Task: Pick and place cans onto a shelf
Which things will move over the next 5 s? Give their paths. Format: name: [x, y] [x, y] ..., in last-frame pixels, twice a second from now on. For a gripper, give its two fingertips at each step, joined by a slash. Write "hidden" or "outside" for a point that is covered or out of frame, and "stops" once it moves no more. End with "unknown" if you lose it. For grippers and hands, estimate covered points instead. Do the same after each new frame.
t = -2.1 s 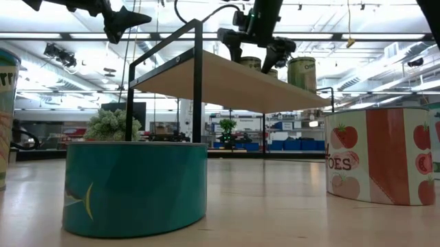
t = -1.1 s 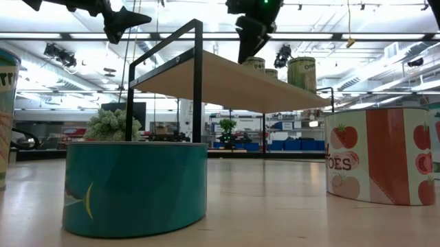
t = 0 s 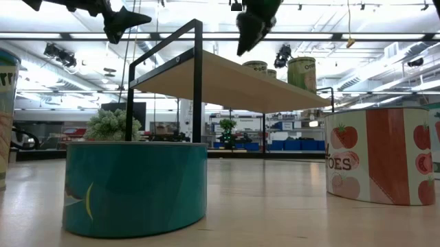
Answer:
robot's left gripper: [150, 19]/outside outside outside [7, 42]/outside [10, 75]/outside [2, 81]/outside [10, 70]/outside outside outside outside outside
robot's right gripper: [239, 56]/[248, 51] [231, 6]/[238, 27] outside/[257, 4] outside outside outside outside outside outside outside outside

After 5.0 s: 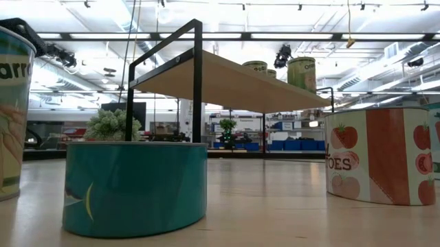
blue and yellow carrots can: [7, 113] [12, 110] [34, 110] [60, 113] [74, 114] [104, 91] [135, 68] [186, 44] [279, 25] [296, 34] [293, 59]
teal tuna can: [135, 189] [135, 189] [136, 189] [142, 189] [153, 191] [165, 193] [177, 194] [187, 196] stops
robot's left gripper: outside outside [30, 121]/outside [63, 116]/outside [84, 108]/[11, 74] [116, 81]/[53, 40] [117, 79]/[55, 38] [115, 39]/outside [132, 35]/outside [134, 36]/outside [143, 42]/[121, 8]
robot's right gripper: outside outside outside/[164, 48] [101, 29]/[152, 68] [107, 71]/[158, 104] [91, 67]/[148, 104] [88, 58]/[136, 92] outside/[194, 33] outside/[286, 16] [289, 21]/[305, 30] [283, 53]/[302, 59]

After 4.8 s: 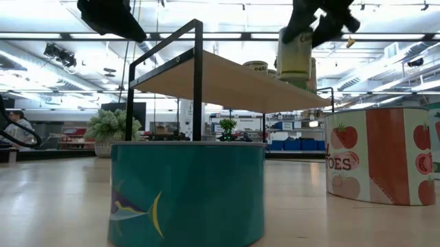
blue and yellow carrots can: [294, 54] [291, 67] [286, 69] [284, 68] [282, 67] [281, 67] [284, 70] stops
robot's left gripper: [141, 41]/[118, 6] [142, 42]/[120, 8] [141, 41]/[119, 7] [141, 42]/[117, 6] [140, 42]/[115, 5] [140, 42]/[115, 5] [140, 42]/[115, 5] [134, 39]/outside [108, 24]/outside outside outside
robot's right gripper: [284, 43]/[303, 50] [280, 60]/[297, 64] [276, 61]/[293, 66] [274, 60]/[292, 65] [272, 57]/[290, 63] [275, 52]/[286, 52] [278, 58]/[285, 52] [273, 48]/[281, 45] [263, 14]/[272, 23] outside/[264, 16] outside

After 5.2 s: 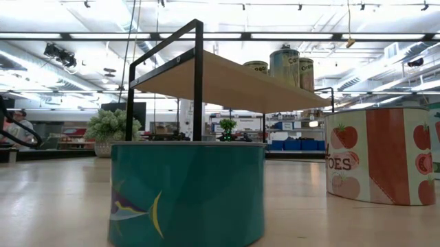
can with pink and green label: hidden hidden hidden hidden hidden hidden hidden hidden [214, 1] [218, 10] [220, 19]
robot's left gripper: outside outside outside outside outside outside outside outside outside [222, 20]/outside [222, 24]/[227, 0]

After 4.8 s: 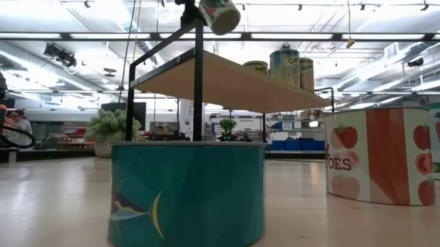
can with pink and green label: [219, 14] [222, 26] [226, 64] [228, 72] hidden hidden hidden hidden hidden hidden hidden
robot's left gripper: [222, 24]/outside [224, 34]/[229, 15] [230, 77]/[235, 67] [231, 84]/[235, 76] [232, 82]/[239, 72] [221, 41]/[224, 26] [208, 29]/[209, 13] [183, 21]/[183, 3] [154, 19]/outside [140, 19]/outside [140, 19]/outside
robot's right gripper: outside outside outside outside outside outside/[345, 7] [370, 14]/[376, 45] [390, 69]/[386, 83] [411, 113]/[409, 116] outside outside

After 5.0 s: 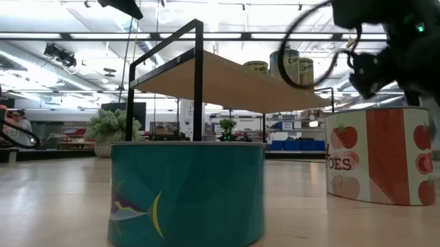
white and teal beans can: [434, 134] [349, 38] [277, 23] [255, 29] [253, 33] [255, 49] [257, 58] [259, 50] [263, 56] [260, 60] [256, 62]
robot's left gripper: [140, 19]/outside [147, 15]/outside [158, 22]/[154, 6] [159, 9]/outside outside outside outside outside outside outside outside
robot's right gripper: outside [342, 46]/[349, 63] [268, 25]/[279, 41] [264, 37]/[246, 42] [266, 46]/[241, 46] [272, 67]/[247, 68] [273, 68]/[246, 65] [274, 48]/[248, 43] [279, 58]/[254, 60] [277, 55]/[252, 54] [279, 18]/[261, 18]

